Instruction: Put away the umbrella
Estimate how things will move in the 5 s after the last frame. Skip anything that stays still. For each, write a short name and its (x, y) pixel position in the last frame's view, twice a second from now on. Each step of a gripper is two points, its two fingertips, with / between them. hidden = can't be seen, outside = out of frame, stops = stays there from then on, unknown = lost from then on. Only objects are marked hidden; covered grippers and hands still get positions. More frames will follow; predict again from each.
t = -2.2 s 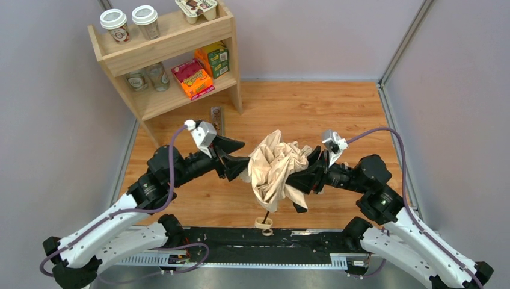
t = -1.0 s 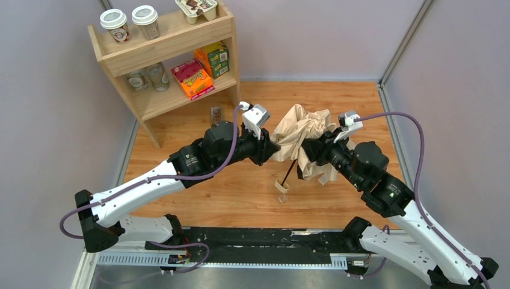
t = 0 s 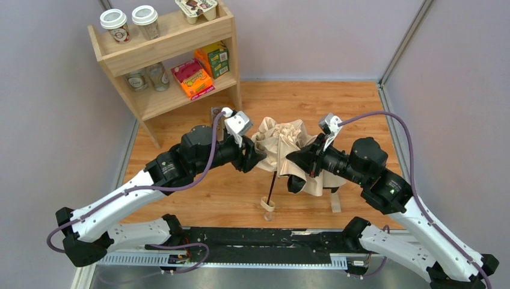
beige folding umbrella: (295, 157) (314, 126) (337, 95) (295, 135) (286, 148) (284, 151) (284, 151) (284, 151) (284, 152) (280, 162) (281, 164)
robot's left gripper: (257, 143)/(266, 154) (212, 139)/(229, 146) (212, 152)/(228, 158) (199, 158)/(213, 163) (216, 171)/(229, 175) (235, 175)/(249, 173) (253, 165)/(262, 156) (259, 159)/(266, 145) (262, 153)/(262, 153) (256, 164)/(256, 164) (255, 168)/(255, 168)
robot's right gripper: (288, 154)/(288, 154) (312, 118)/(312, 118) (305, 100)/(305, 100) (279, 154)/(279, 154) (275, 172)/(275, 172) (273, 170)/(273, 170) (272, 164)/(272, 164) (272, 164)/(272, 164) (270, 163)/(270, 163) (283, 143)/(295, 130) (261, 191)/(268, 167)

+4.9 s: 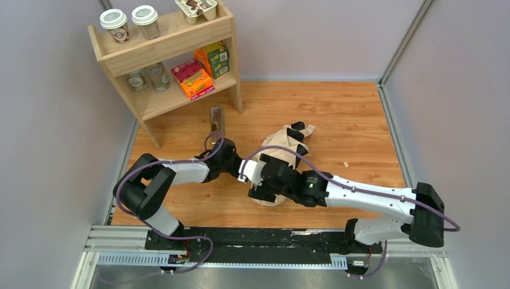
robot's left gripper: (255, 168)/(255, 168) (255, 170)/(255, 170) (254, 171)/(254, 171) (253, 169)/(253, 169) (231, 162)/(240, 151) (231, 178)/(237, 167) (246, 179)/(252, 166) (255, 175)/(258, 168) (256, 173)/(256, 173) stops
robot's right gripper: (262, 187)/(270, 164) (258, 201)/(261, 177) (260, 184)/(267, 163) (262, 175)/(262, 173) (257, 178)/(258, 176) (257, 178)/(258, 177) (257, 178)/(258, 177) (259, 178)/(260, 177) (259, 176)/(266, 171) (251, 189)/(264, 167) (260, 190)/(270, 170)

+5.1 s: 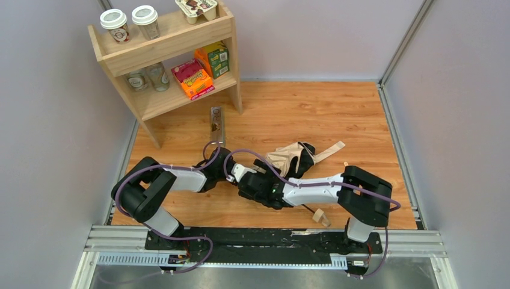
robot's left gripper: (255, 175)/(255, 175) (250, 170)/(250, 170) (230, 168)/(236, 156) (243, 176)/(250, 164) (252, 171)/(258, 158) (257, 165)/(257, 165) (254, 168)/(254, 168) (253, 169)/(253, 169) stops
robot's right gripper: (260, 188)/(271, 168) (260, 174)/(261, 173) (257, 172)/(259, 171) (256, 172)/(257, 171) (257, 170)/(258, 170) (259, 169)/(261, 169) (266, 161)/(280, 154) (261, 168)/(271, 163) (283, 173)/(292, 167) (251, 184)/(263, 166) (256, 183)/(267, 169)

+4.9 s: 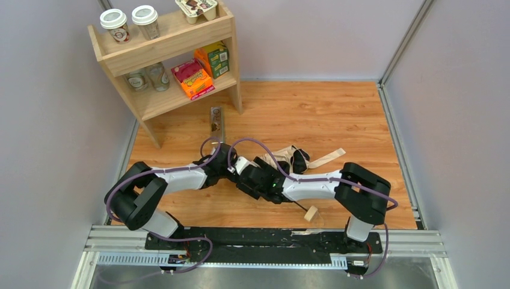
beige folding umbrella: (279, 172) (274, 171) (268, 169) stops
robot's left gripper: (252, 172)/(252, 172) (245, 172)/(245, 172) (225, 178)/(231, 165) (235, 184)/(242, 170) (245, 176)/(251, 162) (249, 169)/(249, 168) (247, 174)/(248, 171) (246, 176)/(247, 172) (242, 179)/(247, 168) (229, 180)/(236, 167) (238, 175)/(247, 162)
robot's right gripper: (255, 186)/(266, 170) (253, 180)/(257, 175) (249, 180)/(252, 175) (249, 178)/(251, 174) (249, 177)/(251, 173) (249, 177)/(252, 173) (249, 190)/(261, 173) (250, 185)/(262, 169) (255, 180)/(257, 177) (251, 177)/(253, 174) (250, 177)/(251, 175)

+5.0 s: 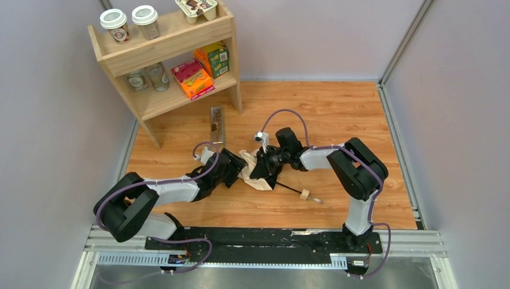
robot's left gripper: (239, 174)/(247, 161) (245, 167)/(248, 162) (244, 172)/(247, 167) (244, 174)/(246, 169) (243, 175)/(246, 170) (244, 175)/(246, 170) (232, 179)/(240, 165) (228, 173)/(236, 161) (238, 178)/(245, 164) (247, 171)/(248, 167) (247, 176)/(249, 170)
robot's right gripper: (250, 177)/(251, 175) (251, 175)/(253, 173) (247, 183)/(260, 165) (241, 178)/(254, 159) (249, 195)/(259, 175) (253, 179)/(256, 174) (253, 180)/(255, 176) (248, 177)/(249, 175) (249, 179)/(251, 177) (252, 180)/(255, 177) (243, 186)/(256, 167)

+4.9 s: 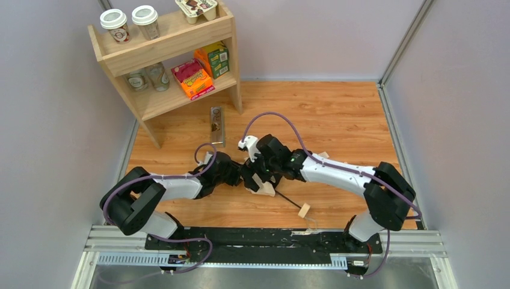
robot's left gripper: (247, 175)/(249, 169) (247, 178)/(249, 172) (246, 180)/(249, 173) (236, 181)/(244, 167) (232, 173)/(239, 161) (242, 174)/(250, 162) (246, 168)/(250, 162) (250, 165)/(250, 165) (248, 169)/(248, 169) (239, 175)/(245, 167) (234, 178)/(243, 166)
robot's right gripper: (246, 186)/(259, 168) (238, 184)/(251, 165) (253, 187)/(265, 170) (253, 180)/(257, 175) (251, 176)/(254, 173) (251, 176)/(253, 174) (252, 176)/(255, 174) (251, 181)/(264, 172) (247, 189)/(262, 171) (254, 176)/(256, 175) (248, 179)/(250, 175)

